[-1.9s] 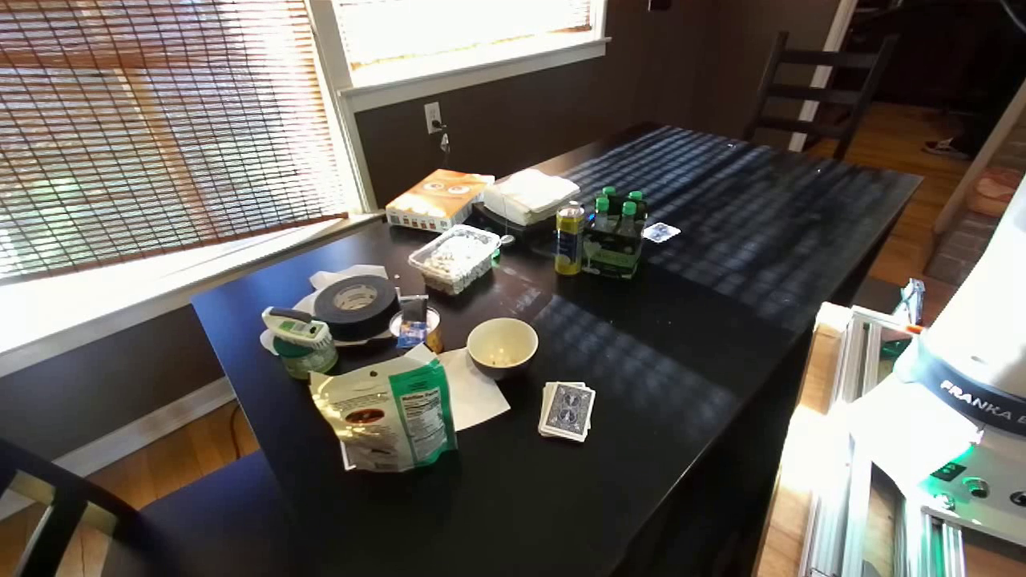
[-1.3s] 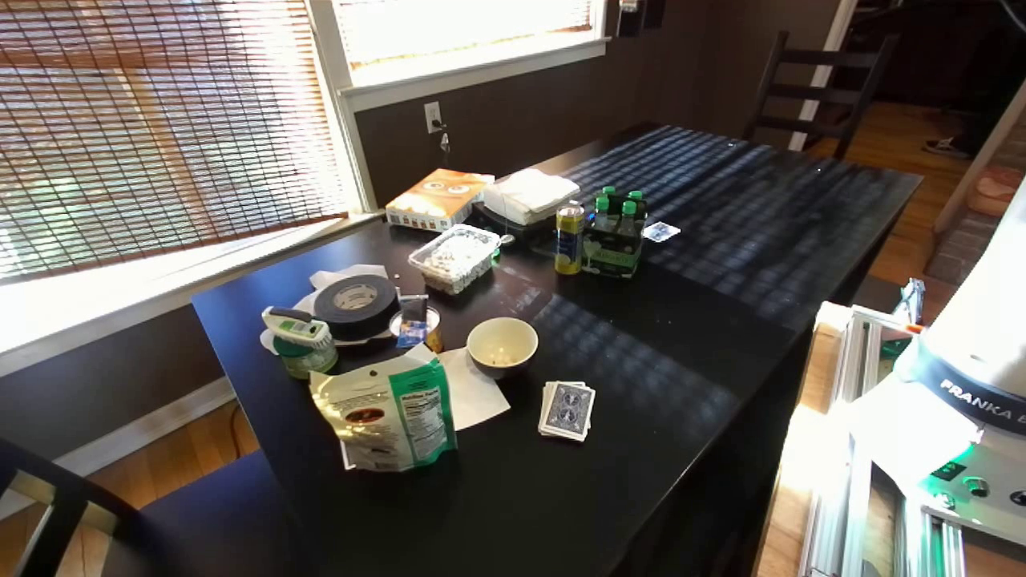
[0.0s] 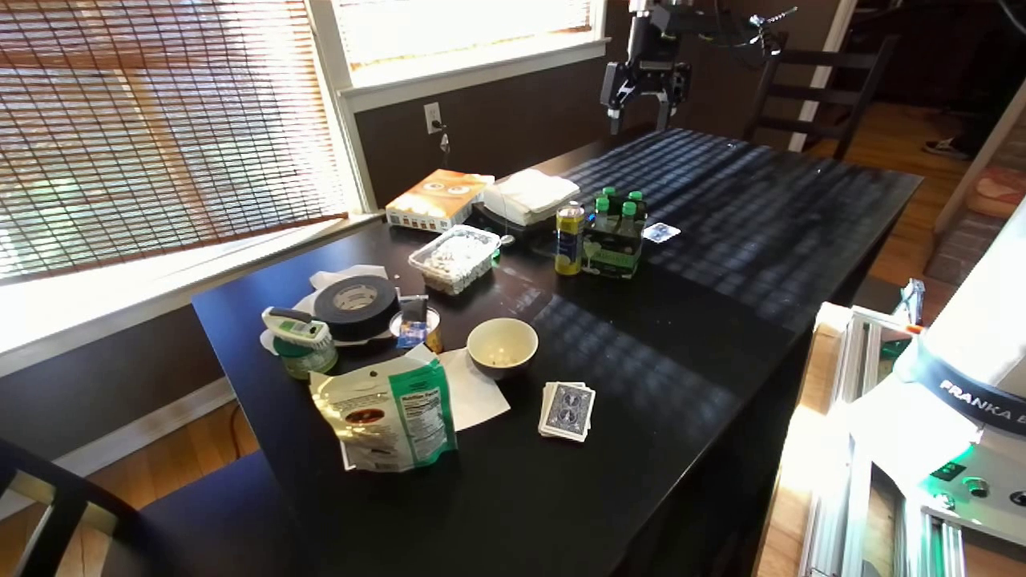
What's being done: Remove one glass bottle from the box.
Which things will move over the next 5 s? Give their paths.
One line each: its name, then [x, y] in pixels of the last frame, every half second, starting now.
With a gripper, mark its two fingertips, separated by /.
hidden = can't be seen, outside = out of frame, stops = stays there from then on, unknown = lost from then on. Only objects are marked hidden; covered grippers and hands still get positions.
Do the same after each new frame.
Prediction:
small glass bottle with green cap: [630, 231] [630, 231] [630, 231] [630, 231] [630, 231] [630, 231] [630, 231] [630, 226] [628, 199] [626, 158] [617, 154]
gripper: [662, 130]/[619, 134] [664, 163]/[619, 160] [666, 167]/[621, 166] [660, 175]/[616, 175] [670, 183]/[626, 181] [657, 193]/[623, 189] [652, 201]/[625, 199] [642, 204]/[629, 203] [643, 172]/[629, 171] [644, 114]/[629, 114] [626, 107]/[612, 111]

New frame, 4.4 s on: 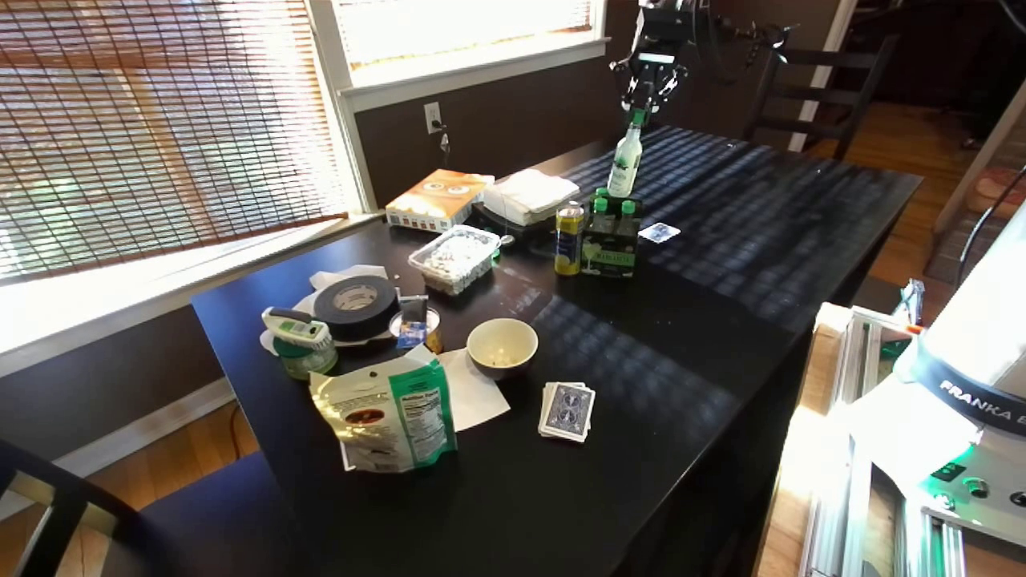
small glass bottle with green cap: [627, 160] [621, 150] [594, 184] [567, 221] [544, 242] [526, 237] [515, 238] [525, 238] stops
gripper: [644, 123]/[630, 122] [635, 101]/[620, 103] [597, 157]/[585, 161] [564, 193]/[552, 197] [556, 199]/[545, 203] [530, 194]/[518, 197] [521, 202]/[508, 205] [536, 202]/[523, 204] stops

